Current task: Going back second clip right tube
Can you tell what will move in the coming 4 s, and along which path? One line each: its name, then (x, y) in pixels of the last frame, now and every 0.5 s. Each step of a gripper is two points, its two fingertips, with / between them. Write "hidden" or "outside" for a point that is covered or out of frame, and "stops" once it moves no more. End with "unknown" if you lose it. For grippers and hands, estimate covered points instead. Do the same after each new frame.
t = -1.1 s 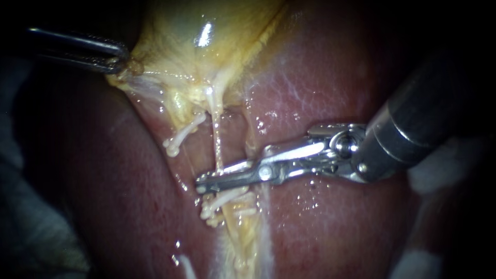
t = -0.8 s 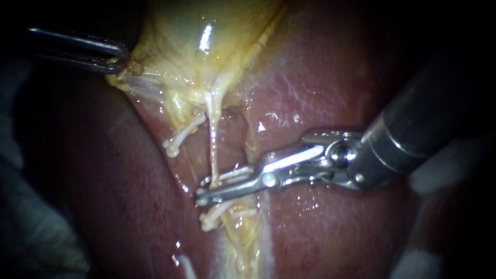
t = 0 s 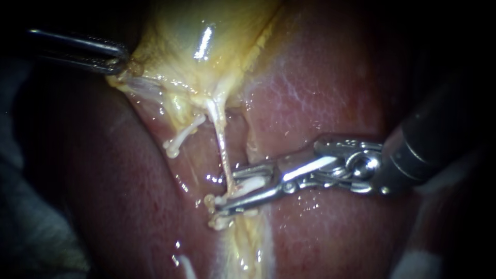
white surgical clip: (238, 191) (236, 196) (220, 204) (221, 205) (228, 191) (234, 180) (237, 181) (240, 182) (242, 183)
white surgical clip: (234, 209) (237, 216) (226, 226) (226, 226) (227, 214) (236, 196) (238, 198) (240, 200) (241, 201)
thin pale tissue tube: (227, 169) (226, 172) (212, 176) (214, 176) (221, 170) (228, 163) (231, 163) (235, 164) (237, 164)
left gripper: (128, 53)/(120, 70) (128, 53)/(120, 70) (128, 53)/(120, 70) (128, 54)/(120, 71) (128, 54)/(120, 71) (129, 54)/(121, 71) (136, 61)/(128, 77) (143, 68)/(136, 84) (147, 72)/(140, 88)
right gripper: (218, 177)/(215, 211) (216, 182)/(215, 221) (199, 191)/(201, 232) (198, 191)/(201, 233) (193, 208)/(200, 252) (212, 177)/(212, 216) (245, 161)/(247, 205) (278, 144)/(282, 194) (298, 135)/(302, 187)

